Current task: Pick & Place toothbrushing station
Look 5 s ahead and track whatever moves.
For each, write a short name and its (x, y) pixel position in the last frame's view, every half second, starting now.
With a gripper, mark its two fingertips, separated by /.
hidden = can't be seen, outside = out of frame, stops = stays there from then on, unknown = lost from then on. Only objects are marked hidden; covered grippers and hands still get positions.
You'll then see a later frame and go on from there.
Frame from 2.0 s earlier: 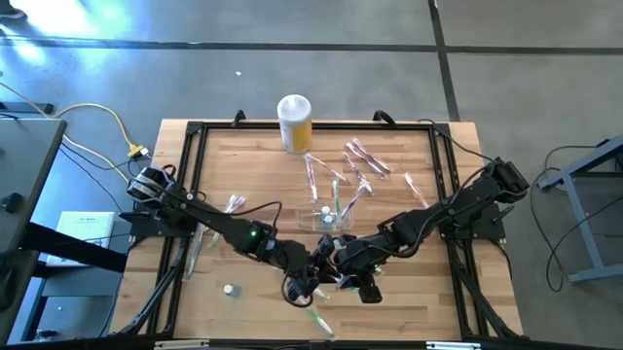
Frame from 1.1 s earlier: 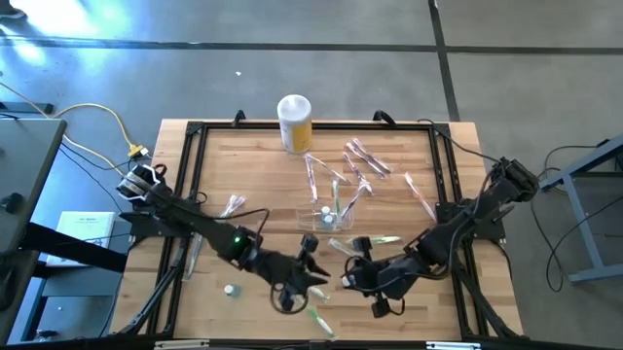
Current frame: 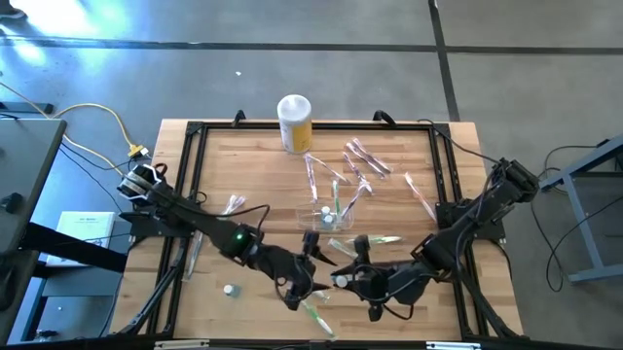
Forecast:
robot's left gripper: (337, 266)/(331, 286) (341, 266)/(336, 288) (344, 266)/(339, 288) (343, 269)/(340, 281) (342, 274)/(341, 279) (343, 275)/(341, 280) (343, 272)/(339, 285) (334, 265)/(326, 284) (335, 279)/(324, 294) (345, 276)/(334, 290) (345, 278)/(334, 292)
robot's right gripper: (334, 283)/(332, 276) (335, 288)/(335, 280) (334, 287)/(334, 279) (334, 287)/(333, 279) (336, 288)/(335, 277) (331, 289)/(329, 278) (331, 287)/(330, 282) (349, 291)/(347, 286) (342, 288)/(340, 284) stops

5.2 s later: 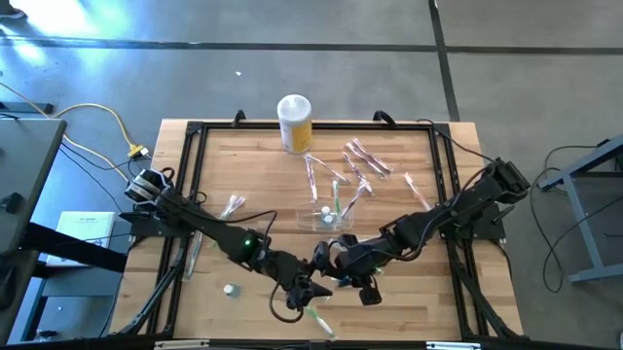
small blue bottle with white cap: (341, 281) (341, 281) (341, 282) (341, 282) (340, 282) (340, 280) (341, 278) (341, 275) (338, 271) (331, 264) (319, 251)
robot's left gripper: (344, 278)/(334, 292) (342, 277)/(333, 289) (340, 283)/(333, 291) (340, 281)/(333, 290) (338, 282)/(334, 288) (338, 282)/(335, 288) (338, 282)/(335, 287) (339, 276)/(336, 281) (338, 273)/(335, 279) (330, 261)/(328, 267) (317, 227)/(316, 234)
robot's right gripper: (338, 285)/(337, 280) (338, 286)/(336, 281) (338, 286)/(337, 281) (339, 285)/(338, 280) (340, 285)/(339, 280) (341, 285)/(339, 279) (340, 282)/(336, 266) (340, 278)/(336, 257) (348, 275)/(344, 255) (360, 266)/(360, 246) (375, 235)/(382, 216)

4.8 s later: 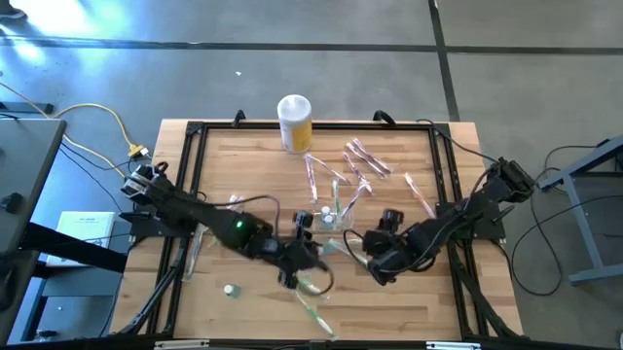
small blue bottle with white cap: (319, 251) hidden hidden hidden hidden hidden hidden hidden hidden hidden (316, 213)
robot's left gripper: (322, 242)/(320, 249) (318, 201)/(319, 207) (318, 198)/(320, 204) (317, 199)/(320, 204) (316, 201)/(319, 206) (316, 204)/(319, 209) (316, 206)/(318, 211) (316, 205)/(319, 212) (320, 201)/(323, 209) (303, 204)/(305, 213) (273, 210)/(274, 220)
robot's right gripper: (371, 247)/(376, 228) (375, 232)/(383, 214) (376, 228)/(385, 211) (375, 228)/(384, 210) (375, 228)/(384, 211) (375, 229)/(384, 211) (374, 229)/(383, 212) (374, 229)/(383, 212) (374, 230)/(383, 212) (373, 241)/(379, 223) (381, 240)/(385, 222)

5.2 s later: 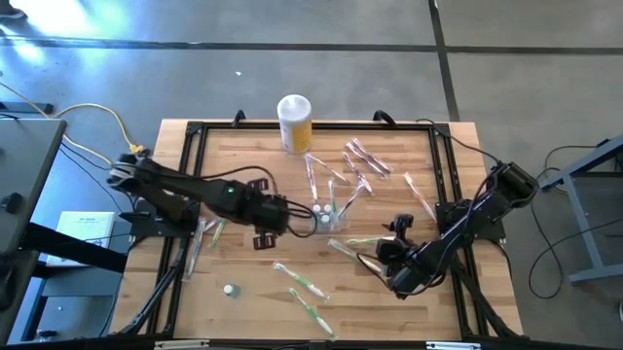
wrapped green toothbrush: (374, 240) (374, 240) (374, 240) (374, 240) (374, 240) hidden hidden (361, 251) (351, 250) (345, 241) (339, 237)
robot's left gripper: (274, 210)/(275, 220) (291, 215)/(294, 224) (294, 219)/(296, 227) (296, 219)/(298, 228) (295, 221)/(298, 230) (296, 225)/(299, 233) (299, 226)/(301, 234) (322, 227)/(323, 237) (329, 230)/(328, 251) (331, 231)/(328, 254) (332, 218)/(332, 240)
robot's right gripper: (378, 242)/(382, 225) (372, 247)/(376, 229) (371, 248)/(372, 229) (372, 249)/(373, 231) (374, 244)/(375, 233) (377, 235)/(377, 235) (379, 242)/(379, 242) (354, 254)/(354, 254) (350, 248)/(350, 247) (343, 237)/(343, 237) (337, 236)/(337, 236)

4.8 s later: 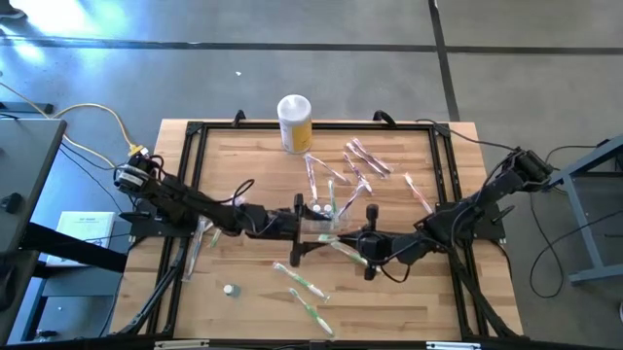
wrapped green toothbrush: (341, 238) (336, 234) (333, 232) (332, 232) (331, 231) (328, 228) (312, 214) (298, 204) (299, 201) stops
robot's left gripper: (332, 220)/(331, 243) (332, 220)/(332, 238) (332, 222)/(332, 236) (332, 229)/(332, 230) (332, 229)/(332, 230) (330, 230)/(330, 231) (312, 210)/(312, 211) (302, 200)/(302, 201) (301, 195)/(301, 195) (302, 199)/(302, 200) (306, 202)/(306, 202)
robot's right gripper: (338, 238)/(338, 237) (333, 234)/(333, 234) (331, 232)/(331, 232) (331, 232)/(331, 231) (334, 239)/(335, 227) (348, 237)/(355, 219) (357, 248)/(364, 229) (354, 242)/(360, 223) (353, 250)/(357, 230) stops

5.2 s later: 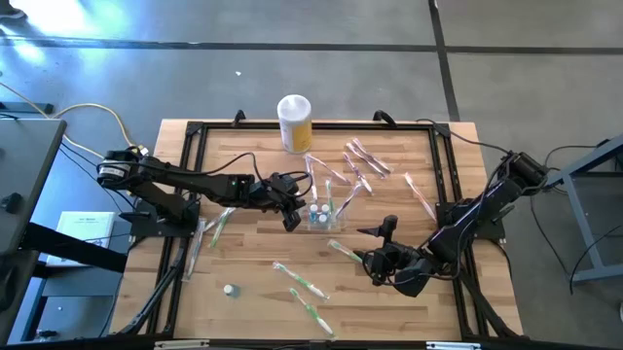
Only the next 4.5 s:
robot's left gripper: (305, 201)/(306, 203) (304, 199)/(307, 205) (304, 192)/(306, 198) (301, 201)/(303, 208) (296, 220)/(298, 228) (295, 223)/(296, 231) stops
robot's right gripper: (354, 250)/(357, 230) (354, 249)/(357, 230) (356, 263)/(356, 243) (360, 266)/(360, 247) (360, 267)/(362, 249) (365, 268)/(367, 251) (362, 265)/(363, 251) (361, 263)/(361, 257) (363, 262)/(363, 262) (374, 254)/(374, 254)

